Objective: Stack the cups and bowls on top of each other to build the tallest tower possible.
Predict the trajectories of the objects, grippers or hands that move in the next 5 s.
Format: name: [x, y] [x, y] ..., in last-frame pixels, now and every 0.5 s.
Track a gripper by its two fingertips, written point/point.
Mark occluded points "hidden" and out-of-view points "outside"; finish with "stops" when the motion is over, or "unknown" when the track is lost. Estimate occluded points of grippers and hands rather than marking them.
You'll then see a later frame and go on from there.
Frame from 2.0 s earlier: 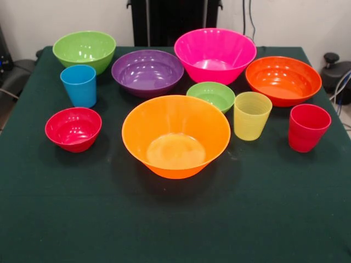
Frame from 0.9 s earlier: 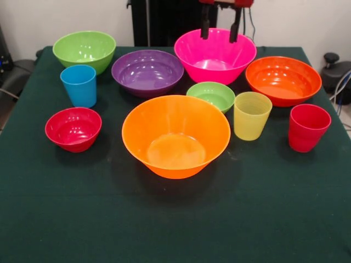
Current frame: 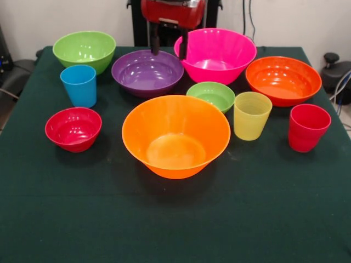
gripper: [180, 59]/[160, 55] [143, 31]/[123, 26] [104, 24]/[84, 19] [81, 55]/[61, 51] [93, 81]/[74, 78] [112, 83]/[94, 82] [119, 80]/[101, 79] [121, 77]/[103, 76] [116, 75]/[98, 74] [104, 74]/[87, 72] [104, 74]/[88, 73]

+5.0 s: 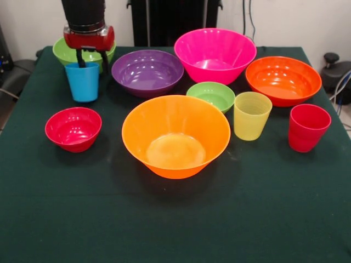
blue plastic cup: [83, 82] [87, 79] [89, 79] [90, 79] [90, 79] [89, 79] [86, 82] [84, 82] [88, 82] [98, 83] [98, 82]
gripper: [104, 74]/[88, 73] [107, 78]/[91, 77] [108, 79]/[91, 79] [108, 80]/[92, 79] [107, 82]/[91, 81] [106, 84]/[89, 84] [106, 86]/[89, 86] [106, 88]/[89, 87] [112, 89]/[95, 89] [120, 91]/[103, 91] [117, 88]/[115, 88]

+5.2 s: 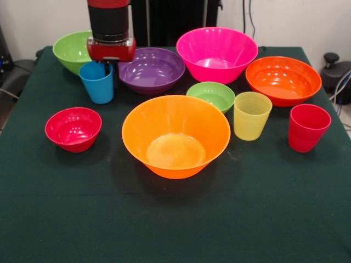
blue plastic cup: [97, 82] [95, 81] [88, 78] [88, 78] [106, 79] [131, 56] [152, 47] [179, 63] [210, 84] [240, 86] [249, 79]
gripper: [115, 86]/[115, 86] [114, 87]/[114, 87] [105, 84]/[105, 84] [107, 87]/[107, 87] [125, 90]/[125, 90] [151, 68]/[151, 68] [171, 56]/[171, 56] [196, 79]/[196, 79] [226, 102]/[226, 102] [256, 104]/[256, 104] [262, 97]/[262, 97]

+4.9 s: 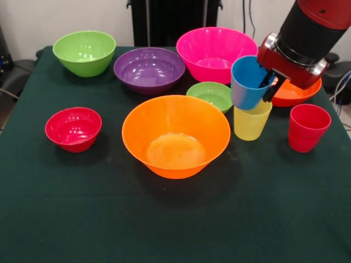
blue plastic cup: [251, 82] [242, 71] [249, 69] [265, 70] [272, 72] [268, 76] [269, 76] [277, 73] [278, 73] [276, 79] [273, 82]
gripper: [264, 100]/[264, 100] [255, 89]/[255, 89] [259, 88]/[259, 88] [279, 88]/[279, 88] [288, 90]/[288, 90] [278, 95]/[278, 95] [283, 94]/[283, 94] [292, 88]/[292, 88] [290, 90]/[290, 90] [289, 95]/[289, 95] [288, 98]/[288, 98]

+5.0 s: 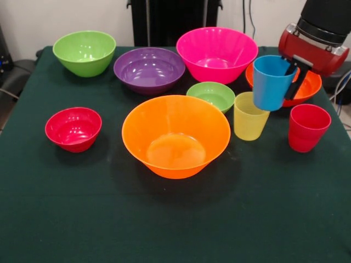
blue plastic cup: [273, 82] [267, 80] [261, 80] [257, 85] [253, 87] [249, 88] [247, 91] [247, 91] [251, 102] [252, 105] [252, 109]
gripper: [286, 97]/[286, 97] [279, 96]/[279, 96] [273, 96]/[273, 96] [269, 99]/[269, 99] [265, 100]/[265, 100] [259, 103]/[259, 103] [258, 105]/[258, 105] [258, 105]/[258, 105] [266, 111]/[249, 100] [266, 111]/[249, 100] [264, 115]/[247, 104]

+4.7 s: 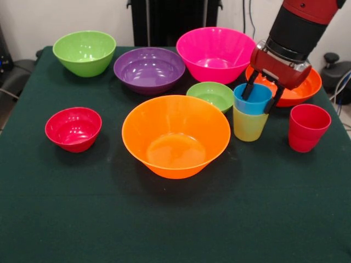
gripper: [265, 112]/[249, 101] [263, 116]/[245, 106] [264, 116]/[245, 106] [270, 118]/[251, 108] [286, 118]/[265, 108] [308, 110]/[286, 100] [332, 114]/[307, 103] [331, 135]/[308, 123] [317, 142]/[297, 130] [319, 141]/[300, 129] [317, 139]/[297, 127]

